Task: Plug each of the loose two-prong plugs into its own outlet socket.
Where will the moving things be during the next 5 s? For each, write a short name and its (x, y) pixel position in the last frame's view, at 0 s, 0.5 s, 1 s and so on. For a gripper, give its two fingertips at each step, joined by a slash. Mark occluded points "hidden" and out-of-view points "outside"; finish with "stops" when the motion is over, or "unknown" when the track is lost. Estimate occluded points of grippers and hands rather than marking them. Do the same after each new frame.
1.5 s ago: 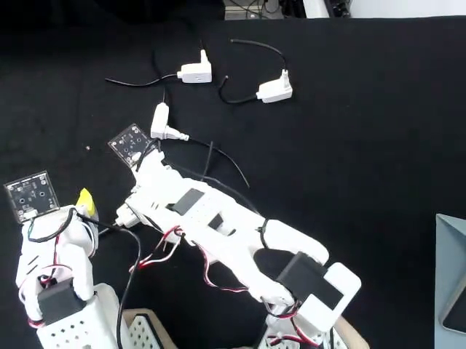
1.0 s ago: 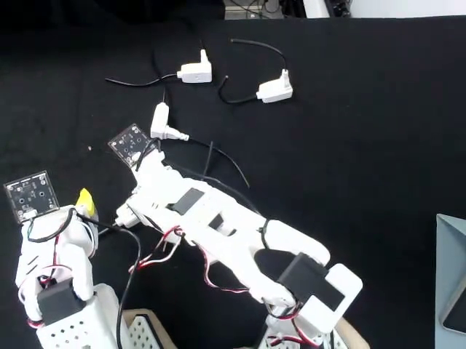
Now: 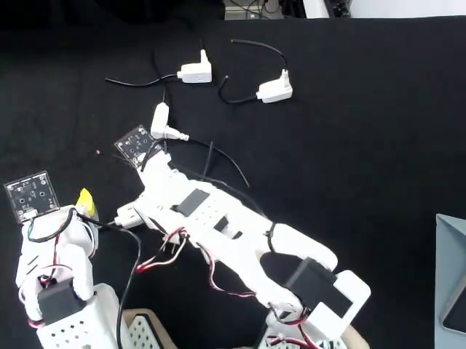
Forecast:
white outlet socket with black cord: (134, 213) (137, 215) (139, 217) (141, 219) (141, 219) (142, 221) (144, 207) (146, 204) stops
white two-prong plug with black cord: hidden hidden hidden (182, 164) (212, 151) (205, 163) (205, 163) (194, 174) hidden hidden hidden
left gripper: (84, 188)/(82, 193) (101, 195)/(97, 199) (117, 201)/(113, 205) (131, 211)/(125, 214) (142, 238)/(127, 228) (152, 231)/(133, 218) (159, 206)/(141, 198) (149, 196)/(134, 190) (139, 189)/(127, 185) (115, 190)/(107, 190) (101, 194)/(95, 195)
right gripper: (141, 209)/(150, 199) (151, 196)/(161, 188) (162, 184)/(172, 176) (177, 170)/(189, 163) (205, 156)/(218, 151) (197, 168)/(212, 162) (197, 168)/(212, 162) (188, 180)/(201, 173) (175, 193)/(187, 184) (159, 201)/(168, 192) (149, 202)/(159, 192)

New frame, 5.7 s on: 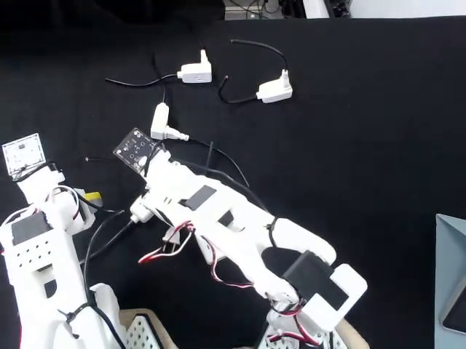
white outlet socket with black cord: (147, 204) (148, 207) (148, 207) (149, 208) (149, 208) (149, 208) (175, 173) (208, 129) (213, 120) stops
right gripper: (149, 202)/(159, 193) (149, 204)/(158, 194) (150, 205)/(159, 195) (151, 205)/(159, 195) (151, 205)/(160, 195) (151, 204)/(160, 194) (176, 169)/(187, 160) (207, 125)/(220, 118) (197, 158)/(213, 151) (177, 210)/(195, 202) (166, 233)/(185, 226)

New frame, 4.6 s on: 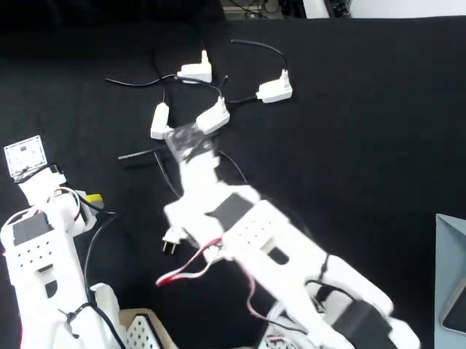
white two-prong plug with black cord: (172, 233) hidden hidden hidden hidden (167, 195) (168, 202) (188, 189) (249, 179) (281, 179) (288, 180)
left gripper: (101, 196)/(95, 198) (102, 197)/(96, 198) (102, 197)/(96, 198) (102, 197)/(96, 198) (108, 188)/(102, 190) (128, 162)/(124, 166) (165, 151)/(160, 156) (171, 159)/(167, 164) (165, 187)/(158, 187) (174, 210)/(168, 201) (185, 214)/(182, 203)
right gripper: (175, 217)/(193, 209) (165, 236)/(184, 228) (160, 238)/(176, 231) (159, 237)/(172, 230) (156, 225)/(169, 218) (160, 204)/(174, 194) (162, 208)/(176, 199) (180, 195)/(195, 187) (240, 182)/(257, 179) (272, 180)/(289, 180) (279, 180)/(296, 180)

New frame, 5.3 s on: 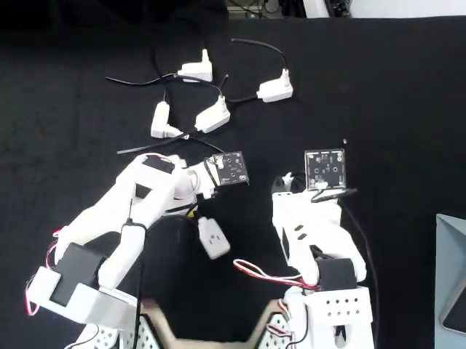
white outlet socket with black cord: (213, 238) (216, 237) (216, 237) (216, 237) (216, 237) (216, 237) (211, 232) (202, 219) (190, 210) (182, 215) (180, 217)
white two-prong plug with black cord: (288, 180) (288, 180) (291, 180) (306, 180) stops
left gripper: (192, 216)/(191, 205) (185, 212)/(185, 205) (172, 220)/(171, 211) (201, 243)/(205, 222) (206, 249)/(211, 223) (211, 253)/(217, 224) (207, 245)/(212, 222) (196, 228)/(197, 209) (184, 221)/(178, 205) (175, 228)/(164, 210) (176, 226)/(160, 212)
right gripper: (279, 180)/(296, 180) (279, 180)/(296, 180) (282, 179)/(299, 180) (297, 179)/(314, 180) stops

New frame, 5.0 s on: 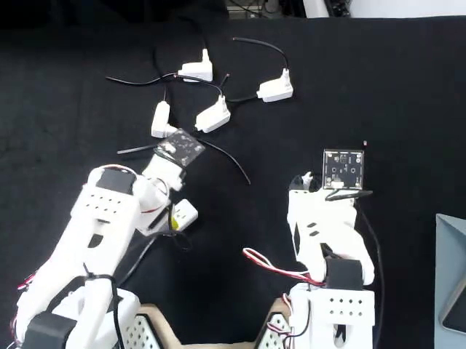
white outlet socket with black cord: (180, 217) (180, 217) (177, 215) (172, 212) (163, 209) (158, 207) stops
white two-prong plug with black cord: (306, 180) (306, 180) (306, 180) (306, 180) (306, 180) (304, 181) (302, 182) (289, 183) (250, 190) (205, 195) (175, 191)
left gripper: (176, 226)/(160, 212) (194, 241)/(176, 213) (188, 228)/(170, 209) (182, 213)/(164, 201) (177, 201)/(157, 190) (173, 206)/(154, 195) (170, 220)/(154, 206) (158, 217)/(146, 206) (134, 202)/(126, 201) (117, 194)/(112, 198) (119, 196)/(114, 200)
right gripper: (297, 179)/(314, 180) (297, 179)/(314, 180) (297, 179)/(314, 180) (297, 179)/(314, 180) (297, 179)/(314, 180) (296, 179)/(312, 181) (293, 180)/(310, 182) (281, 183)/(297, 183) (241, 191)/(257, 187) (197, 198)/(211, 190) (168, 194)/(181, 186)

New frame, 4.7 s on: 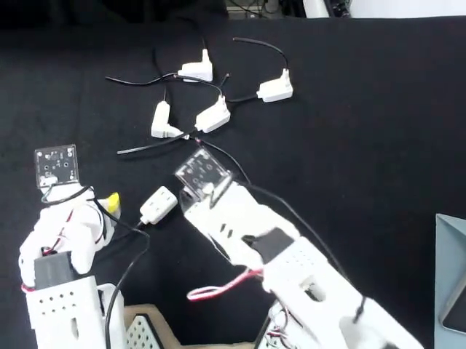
white outlet socket with black cord: (159, 206) (159, 206) (159, 206) (160, 209) (160, 211) (160, 211) (170, 181) (203, 146) (206, 152) (220, 163) (223, 167)
white two-prong plug with black cord: (190, 193) (165, 190) (165, 190) (166, 194) hidden hidden hidden hidden hidden (234, 168) (236, 172)
left gripper: (118, 193)/(113, 198) (119, 197)/(114, 201) (120, 198)/(115, 202) (120, 198)/(115, 202) (120, 199)/(115, 203) (121, 200)/(116, 204) (121, 200)/(116, 204) (121, 200)/(116, 204) (117, 198)/(112, 202) (93, 197)/(90, 201) (111, 191)/(108, 196)
right gripper: (183, 196)/(196, 188) (158, 193)/(171, 185) (158, 193)/(171, 185) (159, 198)/(172, 190) (160, 201)/(173, 192) (159, 201)/(172, 193) (171, 172)/(183, 164) (203, 142)/(217, 135) (210, 153)/(225, 146) (242, 168)/(257, 166) (248, 184)/(258, 182)

